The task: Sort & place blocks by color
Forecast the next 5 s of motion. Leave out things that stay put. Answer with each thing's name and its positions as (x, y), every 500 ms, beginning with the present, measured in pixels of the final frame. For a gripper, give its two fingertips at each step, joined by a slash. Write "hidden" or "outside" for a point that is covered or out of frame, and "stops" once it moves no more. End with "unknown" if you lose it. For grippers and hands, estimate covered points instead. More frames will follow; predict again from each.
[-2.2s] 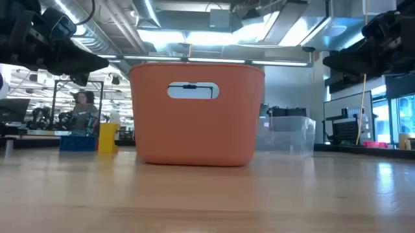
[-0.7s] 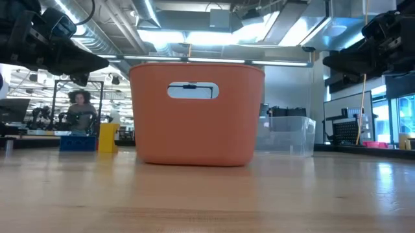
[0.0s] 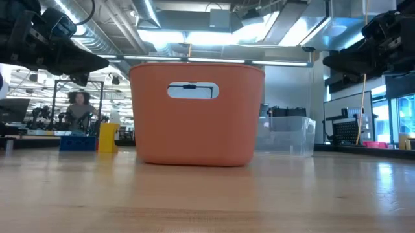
robot's left gripper: (107, 64)/(107, 64) (107, 64)/(107, 64) (107, 64)/(107, 64) (107, 64)/(107, 64) (107, 64)/(107, 64) (107, 64)/(107, 64) (107, 64)/(107, 64) (107, 64)/(107, 64) (104, 61)/(104, 61) (112, 57)/(111, 57) (125, 45)/(123, 33)

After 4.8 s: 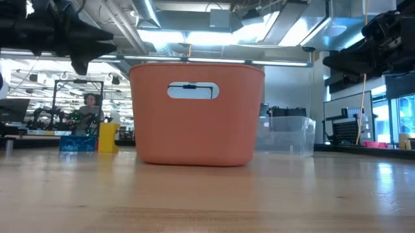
blue block: (78, 144) (78, 144) (78, 144) (78, 144) (78, 144) (93, 116) (112, 82) (148, 31) (147, 33) (160, 71) hidden
robot's left gripper: (117, 47)/(114, 37) (105, 70)/(108, 67) (70, 121)/(72, 122) (79, 129)/(83, 132) (70, 141)/(73, 145) (70, 143)/(71, 146) (111, 83)/(113, 84) (151, 41)/(152, 37) (149, 44)/(150, 40) (159, 78)/(162, 76) (165, 120)/(168, 120)

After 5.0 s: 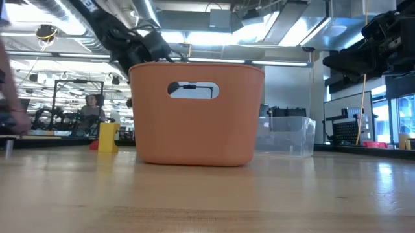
orange plastic bin: (196, 114) (174, 112) stops
robot's left gripper: (165, 120)/(168, 120) (162, 126)/(168, 125) (161, 95)/(169, 93) (167, 40)/(168, 29) (153, 29)/(151, 17) stops
robot's right gripper: (323, 61)/(323, 62) (323, 61)/(323, 62) (323, 61)/(323, 62) (323, 61)/(323, 62) (323, 61)/(323, 62) (323, 60)/(323, 61) (333, 17)/(332, 18) (331, 8)/(323, 18) outside/(311, 26) outside/(361, 32) outside

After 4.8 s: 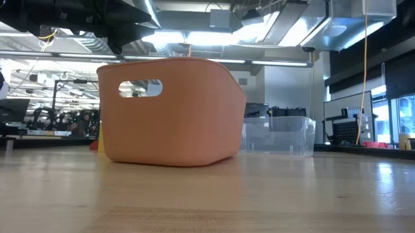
blue block: hidden hidden hidden hidden hidden hidden hidden (266, 12) (260, 18) (255, 24) (239, 46)
robot's right gripper: outside outside outside outside outside outside outside/(376, 14) (259, 14)/(259, 20) (249, 26)/(249, 31) (249, 27)/(250, 32) (241, 44)/(243, 48)

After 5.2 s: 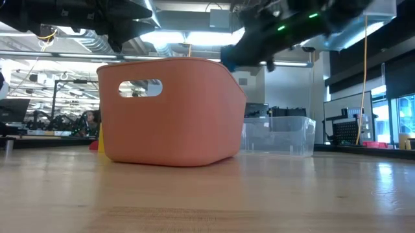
robot's left gripper: (154, 26)/(152, 14) (154, 26)/(152, 14) (154, 26)/(152, 14) (154, 28)/(152, 16) (154, 28)/(152, 16) (154, 28)/(152, 16) (154, 28)/(152, 16) (154, 28)/(152, 16) (154, 27)/(152, 16) outside (63, 5)/outside
robot's right gripper: (223, 62)/(226, 65) (199, 98)/(203, 100) (196, 108)/(203, 111) (206, 84)/(212, 87) (260, 17)/(258, 28) (269, 8)/(266, 19) (268, 13)/(266, 18) (267, 18)/(267, 18) (266, 24)/(266, 24) stops

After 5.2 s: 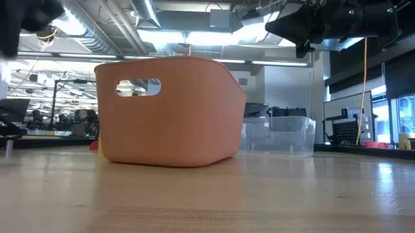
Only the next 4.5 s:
blue block: hidden hidden hidden hidden hidden (37, 24) (85, 29) (134, 34) (163, 38) hidden
robot's left gripper: (17, 59)/outside outside outside outside outside (81, 9)/(69, 3) (153, 30)/(150, 27) (156, 33)/(153, 29) (176, 59)/(177, 57) (168, 107)/(170, 107)
robot's right gripper: (266, 27)/(266, 27) (266, 28)/(266, 28) (266, 31)/(266, 31) (266, 33)/(266, 33) (266, 33)/(266, 33) (266, 32)/(266, 32) (266, 32)/(266, 32) (265, 35)/(265, 35) (264, 41)/(264, 41) (265, 42)/(265, 42)

